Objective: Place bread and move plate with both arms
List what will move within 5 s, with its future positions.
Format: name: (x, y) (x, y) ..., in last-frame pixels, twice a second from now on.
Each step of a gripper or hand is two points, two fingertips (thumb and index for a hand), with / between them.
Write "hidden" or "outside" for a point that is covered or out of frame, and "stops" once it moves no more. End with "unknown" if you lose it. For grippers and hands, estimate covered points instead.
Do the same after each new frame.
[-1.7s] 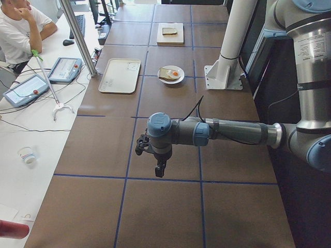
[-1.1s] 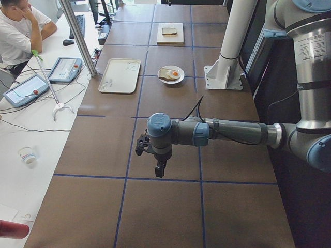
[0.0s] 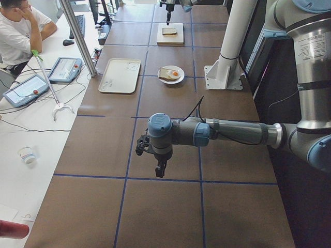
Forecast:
plain bread slice: (170, 32) (170, 32) (170, 32) (170, 32) (170, 32) (169, 33) (166, 33) (163, 33) (158, 42) (160, 56) (166, 69)
person's raised hand: (18, 12)/(16, 8) (17, 12)/(15, 8) (16, 12)/(14, 7) (16, 12)/(14, 7) (16, 11)/(14, 6) (18, 11)/(17, 5) (21, 10)/(21, 5) (24, 8)/(25, 4) (25, 8)/(26, 3) (21, 8)/(21, 2) (16, 9)/(15, 1)
robot's right gripper: (168, 25)/(168, 23) (169, 29)/(169, 27) (169, 30)/(169, 28) (170, 30)/(169, 29) (170, 31)/(170, 29) (170, 30)/(170, 30) (170, 30)/(170, 30) (165, 28)/(165, 28) (157, 34)/(157, 34) (160, 50)/(160, 50) (167, 63)/(167, 63)

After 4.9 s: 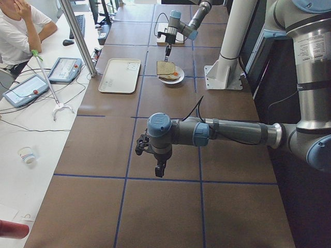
person's raised hand: (16, 9)/(15, 1) (16, 8)/(16, 1) (17, 7)/(18, 2) (17, 8)/(18, 2) (17, 8)/(18, 2) (16, 8)/(17, 2) (15, 8)/(17, 2) (14, 9)/(16, 3) (19, 9)/(21, 3) (24, 9)/(27, 3) (27, 9)/(31, 4)
robot's left gripper: (162, 174)/(167, 157) (162, 174)/(167, 157) (162, 174)/(167, 157) (162, 174)/(167, 157) (156, 170)/(162, 153) (145, 161)/(153, 145) (143, 154)/(151, 138) (148, 135)/(152, 119) (158, 109)/(158, 95) (171, 90)/(170, 78) (177, 85)/(175, 73)
robot's right gripper: (166, 61)/(166, 61) (169, 64)/(169, 64) (170, 65)/(170, 65) (172, 64)/(171, 62) (163, 48)/(162, 44) (157, 26)/(155, 22) (163, 10)/(160, 6) (171, 5)/(168, 1) stops

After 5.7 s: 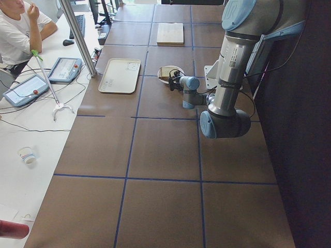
plain bread slice: (170, 72) (167, 70) (167, 70) (158, 69) (141, 68) (127, 69) (115, 70) stops
white plate with egg toast: (171, 75) (171, 73) (170, 72) (162, 71) (145, 70) (131, 70) (119, 71) stops
person's raised hand: (27, 10)/(32, 4) (27, 10)/(30, 5) (24, 9)/(25, 3) (21, 8)/(21, 2) (19, 9)/(18, 2) (20, 9)/(20, 3) (22, 8)/(23, 3) (19, 8)/(18, 1) (19, 8)/(20, 2) stops
robot's left gripper: (175, 84)/(174, 76) (174, 81)/(174, 80) (174, 80)/(174, 79) (169, 76)/(169, 75) (151, 76)/(150, 75) (132, 76)/(132, 75) (125, 76)/(125, 75) (126, 82)/(121, 71) (134, 93)/(133, 80) (137, 124)/(142, 112) (138, 158)/(147, 144)

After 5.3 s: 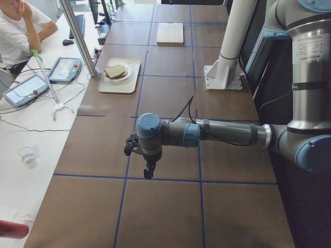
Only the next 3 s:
robot's left gripper: (150, 175)/(156, 157) (159, 185)/(164, 166) (161, 188)/(165, 169) stops

